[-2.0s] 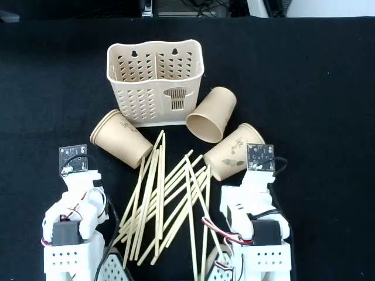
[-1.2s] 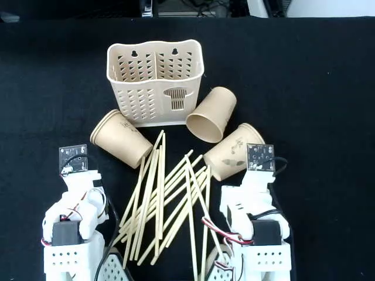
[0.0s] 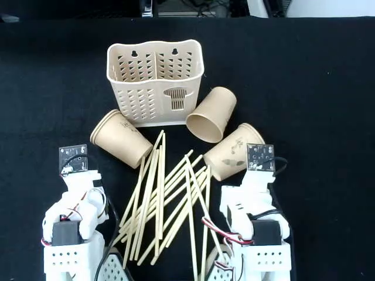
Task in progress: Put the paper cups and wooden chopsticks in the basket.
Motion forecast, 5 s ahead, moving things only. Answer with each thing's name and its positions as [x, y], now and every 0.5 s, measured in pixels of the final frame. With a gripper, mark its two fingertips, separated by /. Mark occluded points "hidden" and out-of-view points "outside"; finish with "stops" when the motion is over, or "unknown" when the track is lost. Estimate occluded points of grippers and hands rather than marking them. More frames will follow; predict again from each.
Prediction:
brown paper cup: [236, 151] [236, 151] [236, 151] [236, 149] [237, 150] [237, 150] [236, 149] [234, 146] [255, 136] [297, 129] [318, 158]
brown paper cup: [212, 115] [212, 115] [212, 115] [212, 114] [212, 114] [212, 114] [212, 113] [210, 108] [209, 98] stops
beige plastic basket: [155, 83] [155, 83] [155, 83] [155, 83] [155, 83] [155, 83] [155, 83] [153, 79] [153, 76] stops
right gripper: [238, 188]/[243, 189] [238, 188]/[243, 189] [225, 184]/[231, 184] [218, 170]/[227, 169] [243, 139]/[275, 133] [261, 124]/[296, 128] [244, 147]/[267, 130] [240, 149]/[255, 135] [261, 144]/[266, 138] [299, 138]/[304, 132] [322, 158]/[327, 152]

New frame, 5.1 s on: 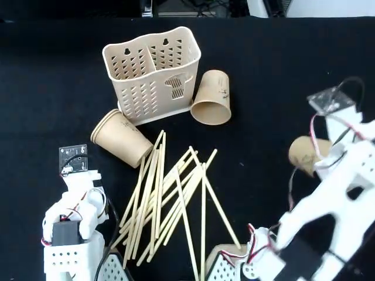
brown paper cup: [322, 164] [319, 164] [298, 155] [299, 151] hidden [284, 138] stops
brown paper cup: [212, 98] [212, 98] [212, 98] [212, 98] [212, 98] [212, 98] [212, 98] [212, 98] [207, 107] [226, 117] [256, 120]
right gripper: [327, 162]/[331, 156] [324, 159]/[328, 153] [295, 154]/[307, 143] [276, 151]/[300, 132] [268, 139]/[294, 119] [245, 122]/[273, 104] [225, 113]/[252, 97] [219, 110]/[243, 95] [221, 110]/[229, 105] [243, 112]/[249, 109] [276, 114]/[283, 111]

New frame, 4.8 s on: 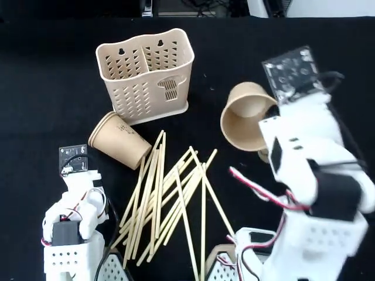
brown paper cup: [250, 118] [266, 123] [281, 128] [289, 133] [287, 135] stops
left gripper: [90, 188]/[95, 188] [90, 188]/[95, 188] [90, 188]/[95, 188] [90, 188]/[95, 188] [90, 188]/[95, 188] [90, 188]/[95, 188] [90, 188]/[95, 188] [91, 188]/[96, 188] [96, 179]/[102, 179] [47, 139]/[54, 136] [53, 137]/[73, 132]
right gripper: [270, 112]/[277, 108] [286, 117]/[293, 114] [302, 121]/[309, 120] [309, 126]/[316, 125] [306, 127]/[318, 126] [297, 124]/[318, 124] [265, 135]/[289, 129] [207, 166]/[225, 153] [193, 177]/[210, 165] stops

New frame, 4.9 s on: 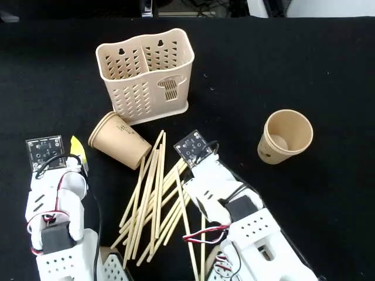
brown paper cup: [119, 139] [119, 139] [124, 147] [130, 155] [134, 159] [138, 159] [140, 159] [143, 161] [156, 164] [159, 171] [164, 177]
left gripper: [54, 140]/[73, 136] [50, 123]/[70, 118] [69, 138]/[87, 134] [88, 152]/[104, 150] [100, 158]/[116, 158] [108, 159]/[125, 160] [89, 162]/[123, 156] [78, 163]/[116, 152] [101, 167]/[133, 163] [108, 166]/[141, 164] [112, 167]/[145, 170]
right gripper: [192, 179]/[209, 166] [192, 179]/[209, 166] [192, 179]/[209, 166] [192, 179]/[209, 166] [192, 179]/[209, 166] [192, 179]/[209, 166] [192, 179]/[209, 166] [192, 179]/[209, 166] [192, 179]/[209, 166] [182, 186]/[197, 170] [180, 187]/[197, 170]

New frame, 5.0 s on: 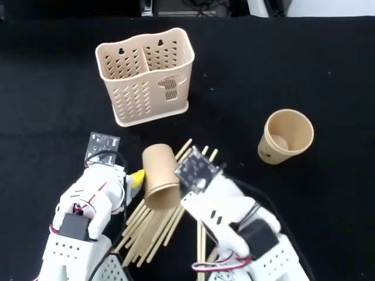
brown paper cup: [164, 177] [163, 178] [162, 180] [161, 182] [162, 180] [164, 178] [174, 175] [216, 147] [252, 125] [265, 127] [278, 129]
left gripper: [112, 167]/[145, 170] [112, 168]/[145, 170] [110, 167]/[146, 167] [107, 167]/[146, 163] [106, 167]/[146, 163] [105, 167]/[146, 164] [103, 167]/[141, 166] [91, 167]/[124, 162] [81, 167]/[110, 158] stops
right gripper: [180, 187]/[197, 170] [183, 188]/[199, 169] [176, 194]/[193, 168] [159, 205]/[176, 170] [161, 204]/[178, 169] [175, 192]/[193, 161] [184, 180]/[194, 172] [231, 144]/[239, 138] [271, 115]/[277, 111] [283, 115]/[289, 112] [295, 114]/[301, 113]

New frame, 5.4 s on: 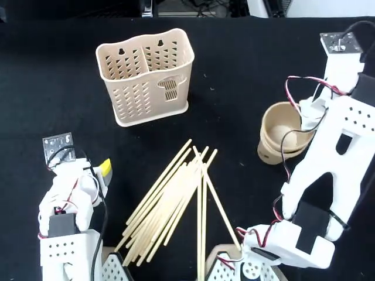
left gripper: [81, 167]/[110, 158] [75, 162]/[97, 156] [67, 132]/[84, 126] [65, 94]/[78, 87] [89, 96]/[100, 90] [104, 97]/[113, 92] [101, 98]/[110, 92] [79, 94]/[88, 88] [73, 79]/[81, 73] [90, 83]/[99, 77] [103, 92]/[112, 87]
right gripper: [305, 114]/[311, 114] [291, 101]/[310, 98] [264, 77]/[288, 71] [232, 51]/[255, 46] [212, 58]/[235, 54] [196, 66]/[218, 60] [190, 72]/[212, 63] [200, 69]/[221, 60] [206, 63]/[227, 55] stops

